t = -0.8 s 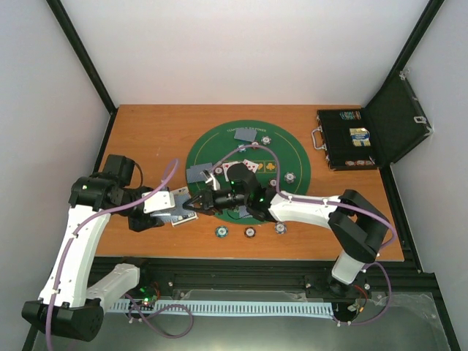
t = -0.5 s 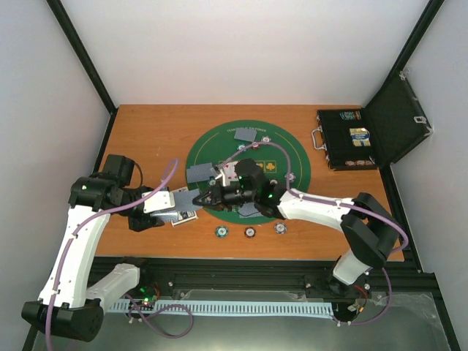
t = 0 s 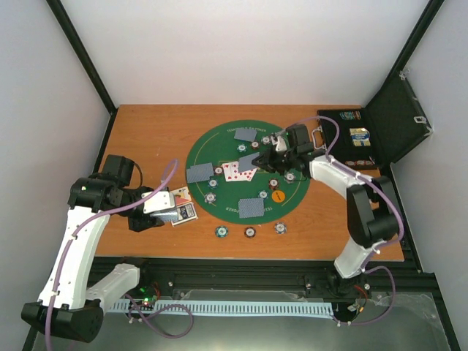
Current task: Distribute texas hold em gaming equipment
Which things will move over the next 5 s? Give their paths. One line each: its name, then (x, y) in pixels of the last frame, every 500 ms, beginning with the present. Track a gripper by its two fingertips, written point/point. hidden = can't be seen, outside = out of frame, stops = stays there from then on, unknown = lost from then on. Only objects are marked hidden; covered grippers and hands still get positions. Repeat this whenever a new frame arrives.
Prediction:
blue-backed playing card: (166, 213) (166, 213) (166, 213) (166, 213) (167, 213) (167, 212) (167, 212) (187, 202) (223, 183) (260, 164) (265, 164)
robot's left gripper: (160, 206)/(163, 224) (160, 206)/(162, 224) (160, 206)/(163, 224) (161, 206)/(163, 223) (162, 206)/(164, 224) (162, 205)/(164, 223) (162, 205)/(164, 222) (160, 205)/(162, 222) (160, 205)/(163, 223) (162, 209)/(165, 225) (152, 211)/(157, 224)
robot's right gripper: (253, 163)/(253, 163) (261, 166)/(262, 166) (262, 159)/(276, 164) (196, 195)/(208, 201) (169, 209)/(179, 215) (158, 211)/(167, 217) (167, 212)/(173, 217) (181, 208)/(182, 209) (220, 175)/(220, 176) (267, 160)/(268, 161) (267, 166)/(276, 170)

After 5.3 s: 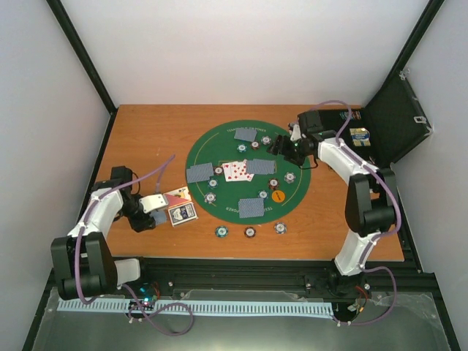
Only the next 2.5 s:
robot's left gripper: (148, 214)/(153, 227) (149, 215)/(155, 227) (146, 210)/(155, 232) (151, 165)/(171, 177) (147, 165)/(170, 170) (142, 163)/(167, 164)
robot's right gripper: (267, 151)/(283, 159) (262, 148)/(283, 156) (271, 141)/(296, 147) (309, 153)/(339, 156) (328, 168)/(356, 175) (325, 163)/(353, 169)

